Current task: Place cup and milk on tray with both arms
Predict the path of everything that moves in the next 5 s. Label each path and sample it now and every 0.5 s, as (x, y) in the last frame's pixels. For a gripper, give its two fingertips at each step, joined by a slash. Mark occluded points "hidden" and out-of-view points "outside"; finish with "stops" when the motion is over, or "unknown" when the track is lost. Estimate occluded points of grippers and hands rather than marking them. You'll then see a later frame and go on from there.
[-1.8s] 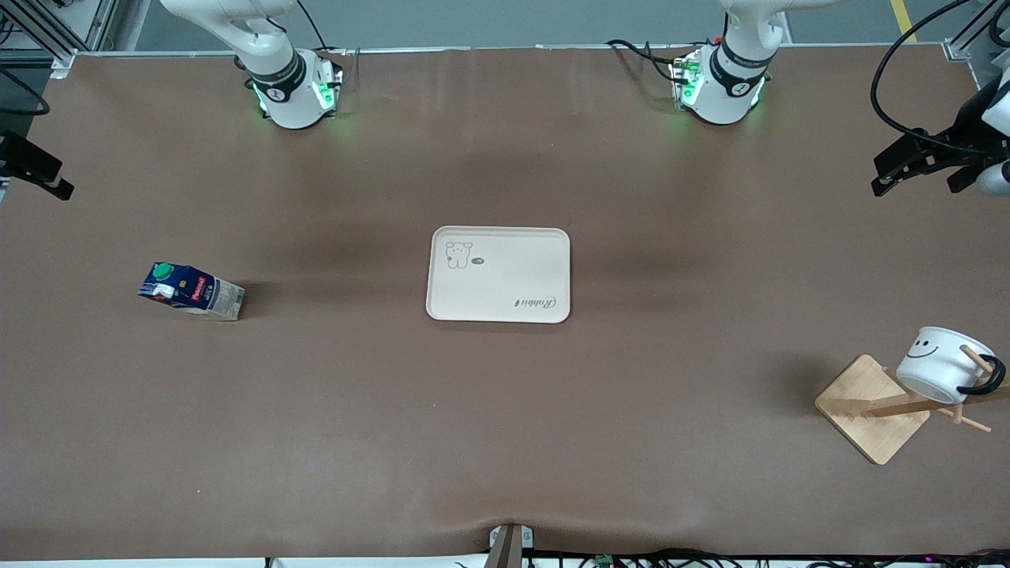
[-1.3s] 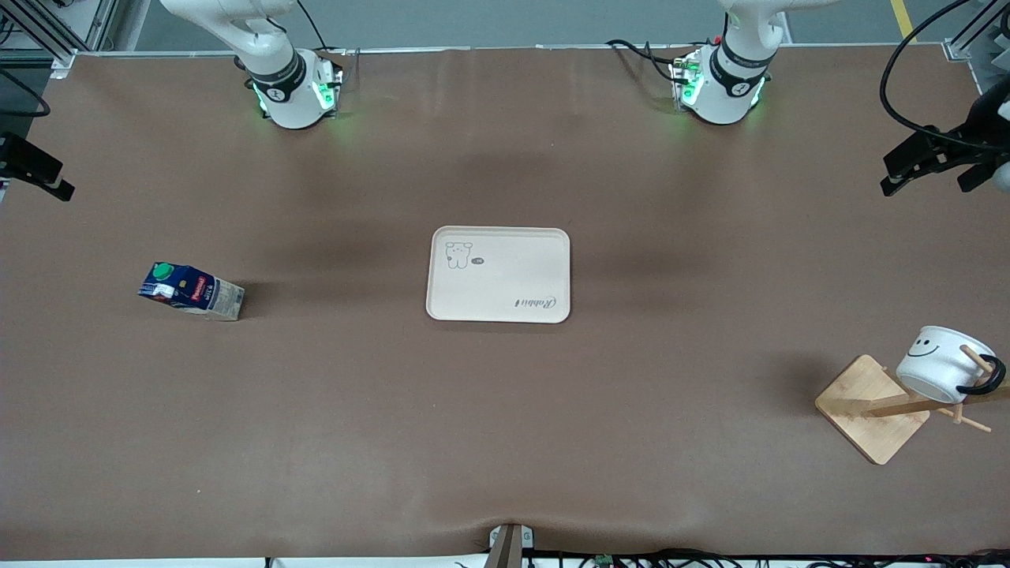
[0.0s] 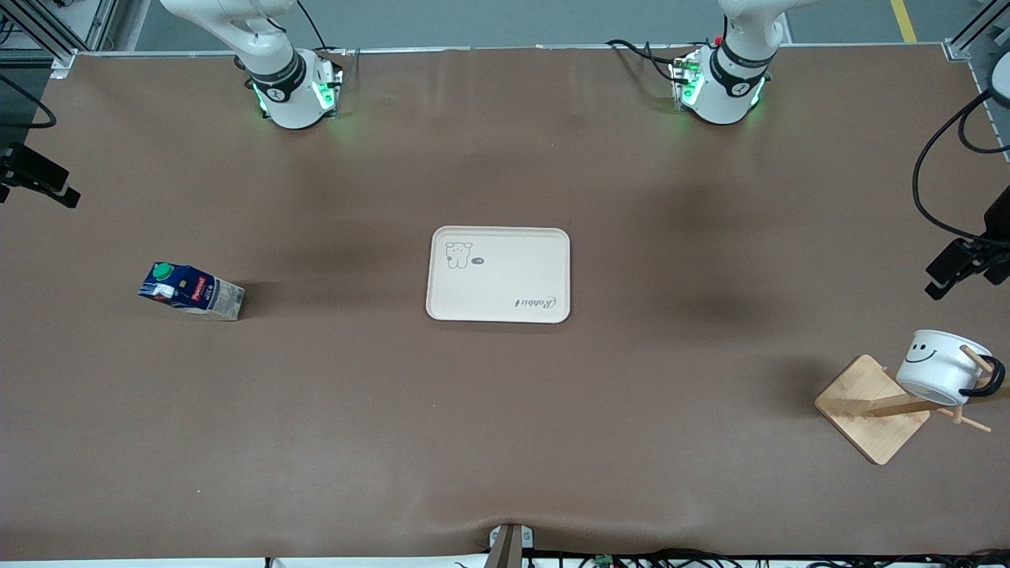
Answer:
white smiley mug: (945, 366) (945, 366) (945, 366) (950, 365) (952, 365) (946, 358) (929, 336) (873, 317) (765, 303) (659, 284) (608, 272)
robot's left gripper: (934, 295)/(988, 281) (922, 335)/(969, 321) (920, 359)/(966, 344) (916, 371)/(946, 361) (922, 374)/(924, 373) (915, 369)/(917, 368) (900, 343)/(903, 342) (844, 317)/(846, 317) (744, 306)/(746, 306) (615, 273)/(617, 272) (555, 253)/(557, 252)
robot's right gripper: (8, 197)/(74, 202) (10, 199)/(77, 204) (12, 201)/(78, 206) (14, 201)/(79, 206) (14, 201)/(80, 207) (14, 202)/(80, 207) (18, 205)/(83, 210) (18, 206)/(82, 212) (17, 206)/(81, 212) (17, 208)/(81, 214) (21, 218)/(85, 224)

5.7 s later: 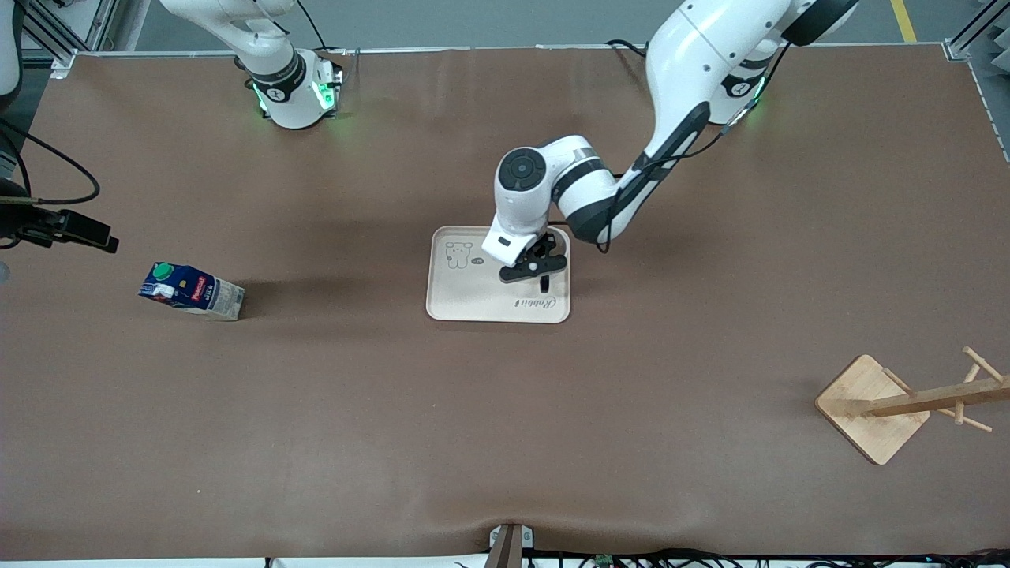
blue milk carton: (193, 292) (193, 292) (193, 292) (193, 292) (193, 292) (193, 292) (195, 292) (203, 291) (226, 295) (318, 277) (402, 263)
robot's left gripper: (522, 259)/(524, 259) (523, 262)/(526, 261) (506, 274)/(537, 267) (544, 299)/(590, 286) (638, 324)/(691, 308) (711, 329)/(768, 312) (741, 291)/(799, 269) (823, 260)/(891, 248) (873, 197)/(949, 192) (878, 177)/(950, 172) (869, 177)/(939, 173)
robot's right gripper: (53, 241)/(113, 246) (80, 260)/(138, 264) (100, 272)/(153, 278) (106, 283)/(157, 290) (113, 292)/(160, 300) (134, 289)/(178, 298) (141, 282)/(184, 291) (157, 289)/(187, 296) (169, 296)/(197, 301) (288, 280)/(316, 279) (374, 265)/(404, 266)

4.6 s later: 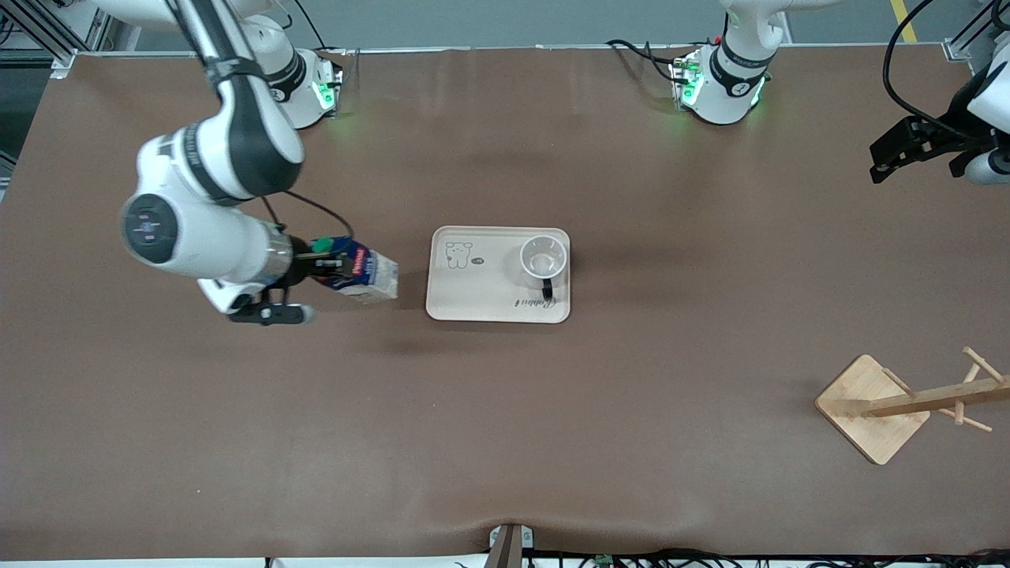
blue milk carton: (352, 270) (416, 261) (452, 258) stops
robot's left gripper: (876, 177)/(948, 172) (864, 178)/(934, 175) (852, 196)/(921, 194) (841, 195)/(910, 195) stops
robot's right gripper: (321, 272)/(351, 272) (391, 265)/(420, 266) (427, 256)/(456, 260) (428, 258)/(456, 263) (420, 254)/(463, 265) (421, 249)/(465, 261) (389, 214)/(438, 230) (331, 225)/(386, 242) (272, 222)/(330, 238) (118, 242)/(180, 253) (63, 243)/(126, 245)

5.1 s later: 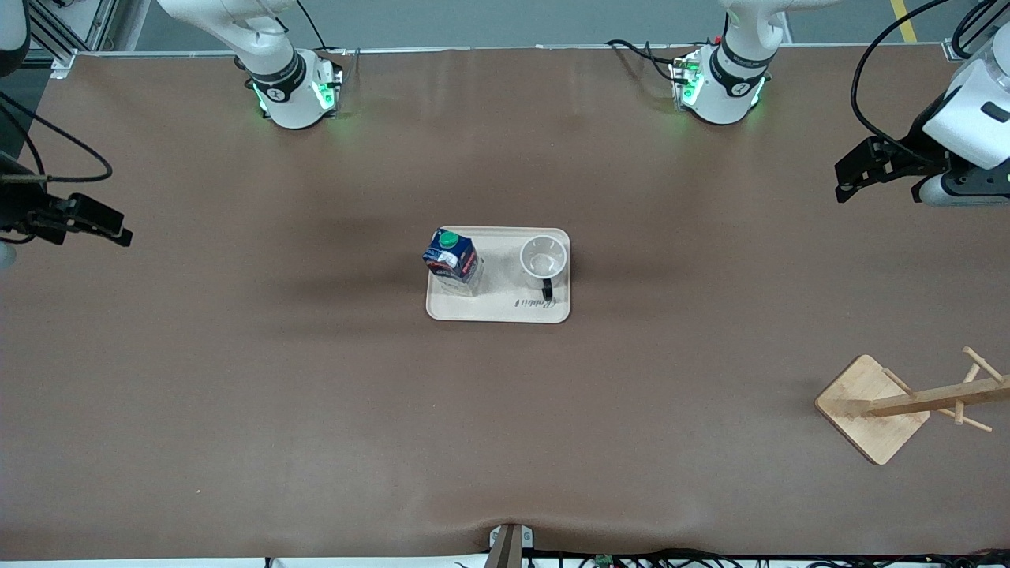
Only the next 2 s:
robot's right gripper: (65, 237)/(127, 239) (27, 213)/(92, 214) (11, 207)/(78, 207) (16, 201)/(84, 201) unknown

